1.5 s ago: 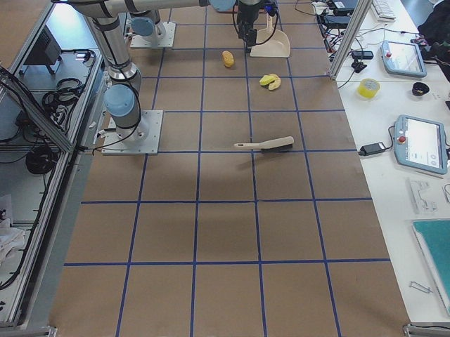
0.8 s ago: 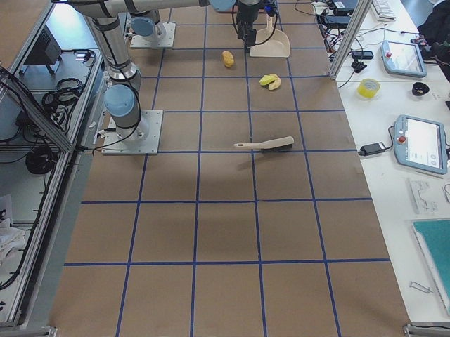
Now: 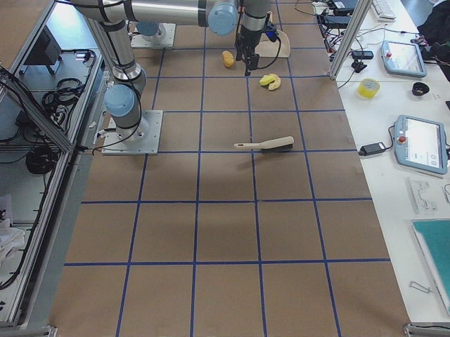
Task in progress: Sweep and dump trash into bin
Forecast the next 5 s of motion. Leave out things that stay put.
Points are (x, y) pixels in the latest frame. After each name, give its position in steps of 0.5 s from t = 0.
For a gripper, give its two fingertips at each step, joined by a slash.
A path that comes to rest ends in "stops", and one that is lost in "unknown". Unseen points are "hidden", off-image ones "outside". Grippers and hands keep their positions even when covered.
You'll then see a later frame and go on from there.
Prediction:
beige hand brush: (267, 145) (267, 145) (267, 145) (267, 145) (267, 145) (267, 145) (267, 145) (267, 145) (267, 143) (267, 139) (267, 135)
robot's left gripper: outside outside outside (262, 3)/(277, 3) (269, 19)/(283, 19) (268, 21)/(282, 20) (269, 17)/(283, 17) (266, 18)/(280, 18) (264, 23)/(278, 24) (263, 24)/(277, 25) (267, 25)/(272, 25)
robot's right gripper: (239, 59)/(247, 73) (235, 95)/(242, 112) (234, 125)/(242, 141) (236, 139)/(242, 153) (237, 142)/(242, 155) (237, 144)/(241, 157) (240, 145)/(243, 154) (241, 145)/(243, 153) (239, 144)/(242, 152) stops

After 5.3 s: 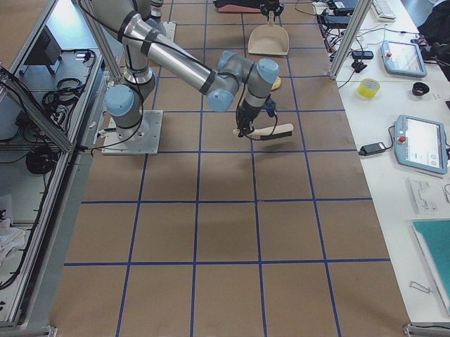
beige hand brush: (267, 132) (263, 113) (260, 94) (259, 86) (260, 80) (260, 76) (260, 75) (260, 75) (262, 71) (265, 65) (269, 58)
beige dustpan: (269, 39) (270, 42) (270, 46) (272, 49) (274, 51) (275, 52) (274, 51) (274, 49) (274, 49) (276, 49) (278, 50)
yellow sponge piece: hidden hidden (266, 80) (267, 78) (267, 76) (268, 74) (268, 73) (269, 73) (270, 68) (273, 59) (275, 50)
curved croissant piece: (275, 82) (275, 82) (275, 82) (276, 80) (277, 77) (279, 75) (279, 74) (280, 73) (281, 69) (285, 63) (288, 57)
robot's left gripper: (269, 21)/(274, 21) (273, 26)/(278, 25) (269, 29)/(274, 29) (266, 33)/(272, 33) (269, 36)/(274, 36) (269, 37)/(275, 37) (270, 35)/(275, 35) stops
robot's right gripper: (238, 129)/(240, 133) (236, 92)/(237, 96) (233, 84)/(233, 87) (231, 79)/(230, 82) (232, 73)/(231, 76) (234, 70)/(233, 73) (234, 69)/(234, 72) (235, 69)/(235, 72) (238, 68)/(238, 72) (241, 59)/(241, 63) (244, 55)/(244, 59)

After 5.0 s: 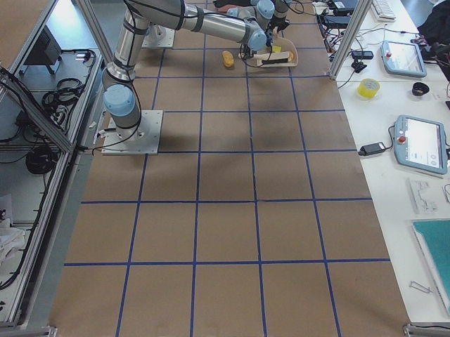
beige hand brush: (269, 58) (256, 61) (243, 64) (229, 68) (217, 71) (218, 65) (220, 61) (223, 60) (228, 57) (233, 54) (237, 52)
beige dustpan: (278, 50) (274, 44) (269, 38) (255, 31) (242, 25) (239, 32) (237, 37) stops
yellow sponge piece: (276, 49) (274, 44) (272, 38) (259, 32) (247, 27) (243, 33) (241, 37) (242, 39) stops
curved croissant piece: (288, 56) (284, 51) (279, 46) (264, 39) (251, 34) (248, 40) (246, 45) stops
orange bread roll: (228, 59) (228, 59) (228, 59) (228, 59) (228, 59) (228, 59) (228, 58) (229, 56) (231, 52) (234, 48) (235, 45)
robot's left gripper: (272, 33)/(277, 33) (272, 32)/(277, 32) (268, 23)/(273, 23) (253, 9)/(259, 10) (237, 14)/(242, 15) (233, 19)/(238, 20) (233, 20)/(239, 20) stops
robot's right gripper: (244, 55)/(244, 59) (237, 53)/(237, 57) (218, 56)/(217, 59) (198, 59)/(197, 62) (192, 56)/(190, 59) (194, 53)/(192, 56) (197, 49)/(195, 52) (199, 51)/(197, 54) (203, 52)/(202, 55) (211, 48)/(210, 51) (213, 48)/(212, 51)

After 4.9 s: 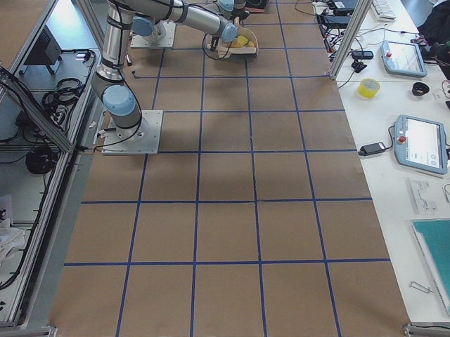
beige hand brush: (237, 51) (238, 53) (240, 54) (247, 59) (260, 68) (272, 77) (273, 98) (274, 119) (275, 140) stops
robot's left gripper: (234, 23)/(239, 23) (236, 25)/(241, 25) (237, 26)/(242, 25) (237, 26)/(242, 26) (237, 26)/(243, 26) (242, 23)/(247, 23) (251, 8)/(257, 7) outside outside outside outside
robot's right gripper: (213, 47)/(212, 51) (214, 52)/(214, 55) (215, 55)/(215, 58) (215, 56)/(215, 59) (226, 60)/(226, 63) (243, 73)/(242, 76) (251, 97)/(251, 101) (251, 123)/(251, 127) (246, 136)/(246, 140) (244, 138)/(244, 142) (244, 137)/(244, 145)

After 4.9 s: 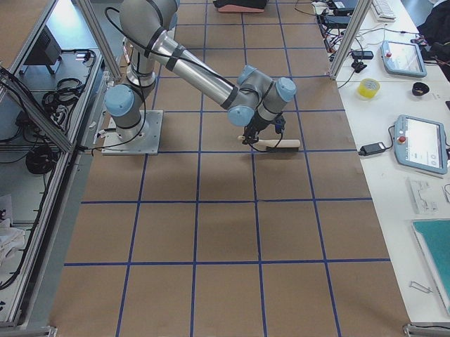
robot's left gripper: outside outside outside outside outside outside outside outside (268, 4)/(273, 5) (268, 20)/(273, 20) (269, 23)/(274, 23)
robot's right gripper: (244, 139)/(244, 144) (247, 131)/(248, 146) (256, 110)/(258, 126) (249, 71)/(252, 85) (236, 52)/(237, 66) (230, 53)/(231, 66) (230, 54)/(232, 67) (231, 55)/(232, 68) (230, 55)/(231, 68) (233, 53)/(234, 67) (235, 51)/(236, 66)

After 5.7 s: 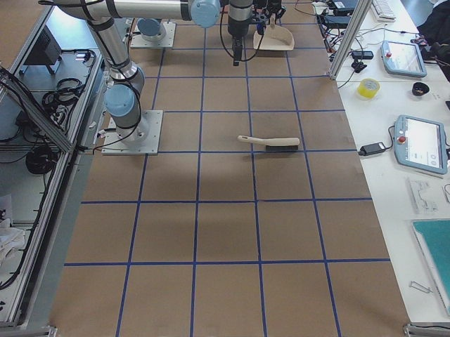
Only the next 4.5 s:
robot's left gripper: (269, 25)/(274, 25) (267, 24)/(272, 24) (268, 22)/(273, 22) (270, 21)/(275, 21) (269, 21)/(276, 21) (271, 19)/(278, 19) outside/(276, 2) outside outside outside

